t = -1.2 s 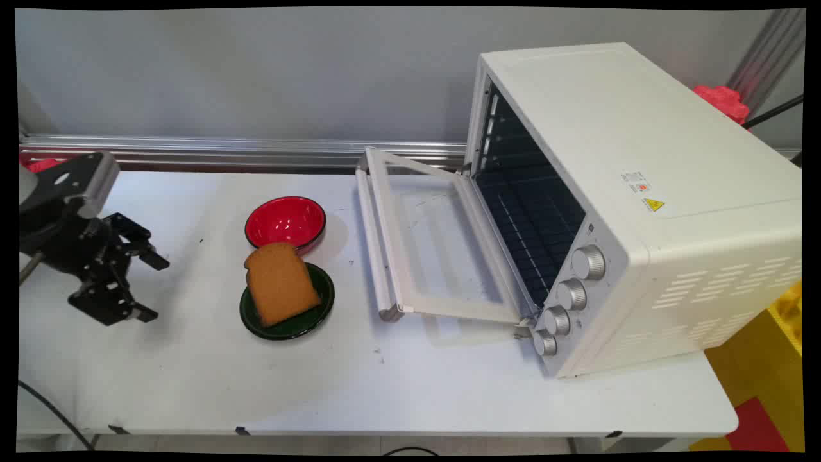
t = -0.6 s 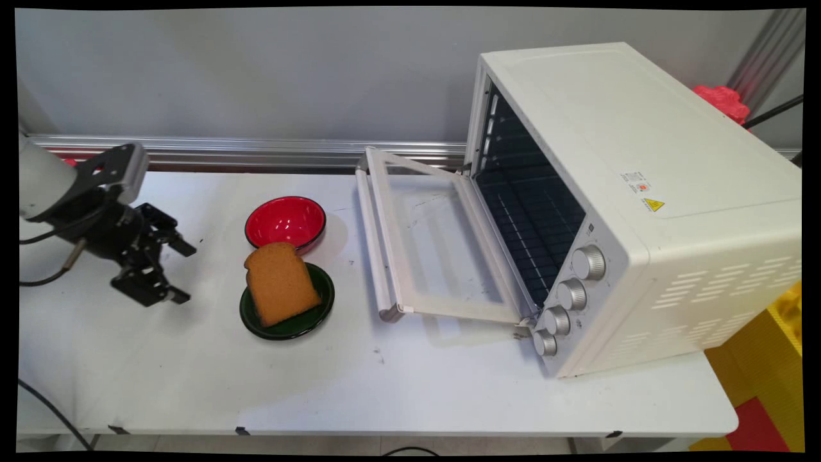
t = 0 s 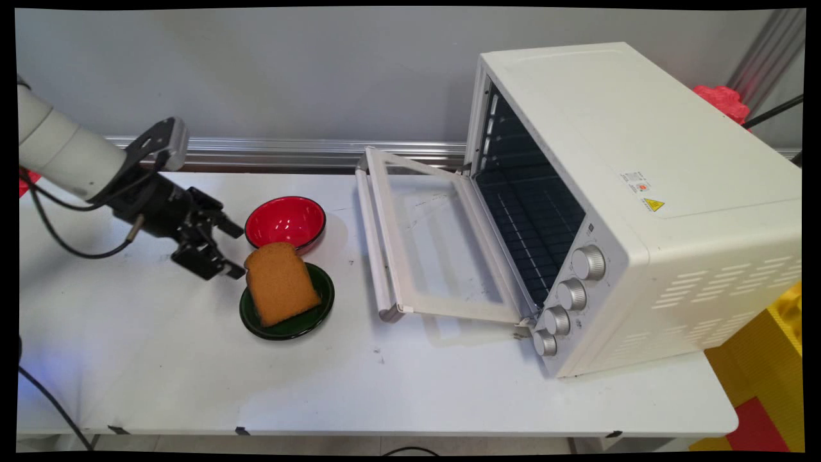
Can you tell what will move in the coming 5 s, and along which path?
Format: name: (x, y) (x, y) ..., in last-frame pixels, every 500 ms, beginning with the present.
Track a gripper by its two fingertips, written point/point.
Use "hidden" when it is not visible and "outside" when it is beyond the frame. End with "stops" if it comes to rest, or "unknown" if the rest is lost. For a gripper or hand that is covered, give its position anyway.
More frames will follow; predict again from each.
white-framed glass oven door: (437, 236) (437, 236) (437, 236) (437, 236) (437, 236) (437, 236) (437, 236) (438, 236) (439, 232) (445, 225) (457, 215)
black two-finger gripper: (241, 234)/(242, 272) (268, 222)/(273, 256) (287, 224)/(290, 245) (303, 231)/(302, 236) (330, 243)/(327, 248) (356, 252)/(354, 257) (373, 254)/(371, 259) (381, 252)/(380, 257) (387, 244)/(386, 249) (397, 227)/(395, 233) (413, 204)/(412, 209)

